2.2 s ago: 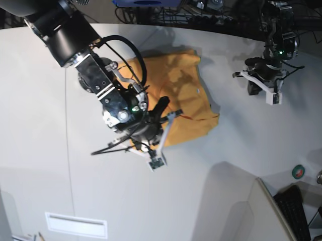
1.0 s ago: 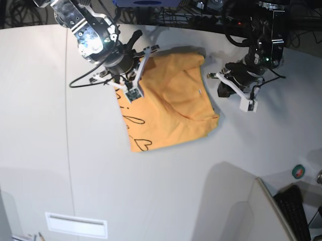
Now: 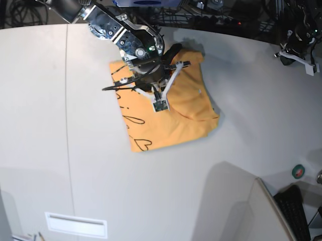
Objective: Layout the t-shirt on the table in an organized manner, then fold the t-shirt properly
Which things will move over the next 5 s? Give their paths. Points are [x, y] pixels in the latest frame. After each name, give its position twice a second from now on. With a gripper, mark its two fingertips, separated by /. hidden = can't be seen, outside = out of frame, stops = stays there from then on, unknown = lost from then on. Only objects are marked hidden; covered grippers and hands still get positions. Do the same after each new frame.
orange t-shirt: [163, 100] [163, 100] [163, 100] [163, 100] [169, 99] [175, 97] [175, 97] [172, 95] [168, 92] [163, 95] [158, 99]
robot's left gripper: [284, 65]/[284, 65] [283, 66]/[283, 66] [283, 66]/[283, 66] [283, 66]/[283, 66] [283, 66]/[283, 66] [278, 69]/[278, 69] [250, 94]/[250, 94] [219, 101]/[199, 102] [192, 99]/[189, 98] [191, 122]/[190, 119] [150, 125]/[150, 121]
robot's right gripper: [164, 93]/[159, 95] [166, 90]/[156, 93] [166, 89]/[150, 93] [162, 91]/[161, 91] [179, 88]/[178, 88] [190, 82]/[184, 85] [145, 102]/[145, 102] [117, 107]/[116, 107] [89, 116]/[89, 116] [78, 107]/[77, 107] [64, 96]/[64, 96]

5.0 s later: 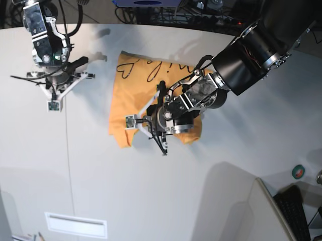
orange t-shirt: [157, 99] [160, 95] [163, 98] [164, 99] [164, 99] [164, 99] [164, 99] [156, 98] [146, 96] stops
robot's left gripper: [150, 125]/[150, 121] [155, 115]/[155, 111] [162, 134]/[158, 117] [181, 152]/[181, 152] [230, 51]/[230, 51] [230, 85]/[230, 85] [227, 100]/[227, 100] [191, 104]/[191, 104] [204, 108]/[204, 108] [225, 35]/[225, 35] outside
robot's right gripper: [64, 95]/[64, 95] [65, 94]/[64, 94] [65, 92]/[65, 92] [59, 95]/[58, 95] [40, 44]/[39, 44] [88, 82]/[87, 82] [99, 96]/[99, 96] [94, 89]/[93, 89] [66, 90]/[65, 90] [61, 10]/[61, 10] outside

